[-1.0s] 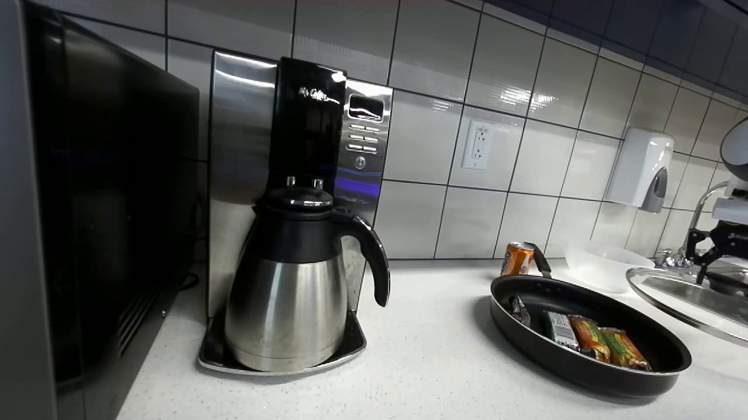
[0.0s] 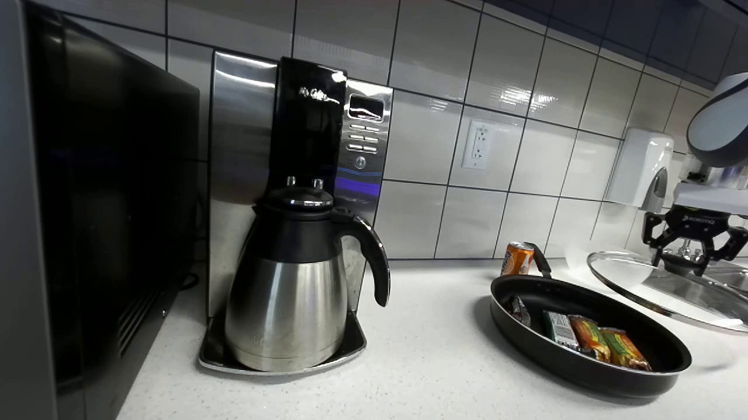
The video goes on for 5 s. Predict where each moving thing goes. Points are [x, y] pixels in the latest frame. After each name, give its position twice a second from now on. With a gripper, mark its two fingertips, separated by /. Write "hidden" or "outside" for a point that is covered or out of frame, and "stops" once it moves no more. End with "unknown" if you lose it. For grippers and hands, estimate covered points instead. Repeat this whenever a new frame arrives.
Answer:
glass lid with black knob: [676, 291] [644, 284] [610, 281] [587, 279] [583, 282] [584, 289] [595, 309] [605, 318] [604, 318] [603, 318] [598, 317]
gripper: [696, 274]/[658, 266] [660, 267]/[625, 260] [622, 262]/[588, 256] [601, 261]/[567, 256] [593, 258]/[559, 253] [594, 265]/[559, 261] [604, 283]/[567, 280] [614, 291]/[577, 289] [617, 293]/[580, 291] [614, 289]/[577, 287] [606, 290]/[570, 288]

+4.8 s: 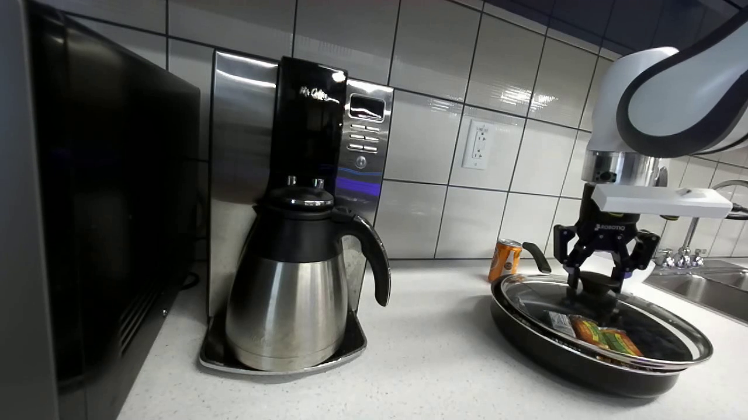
glass lid with black knob: [602, 317] [592, 316] stops
gripper: [611, 290]/[574, 288] [601, 290]/[565, 288] [601, 290]/[564, 288] [597, 291]/[561, 287] [606, 290]/[555, 284] [609, 280]/[555, 273] [623, 266]/[567, 260] [655, 267]/[600, 262] [697, 269]/[645, 268] [718, 269]/[670, 270] [717, 271]/[670, 272]

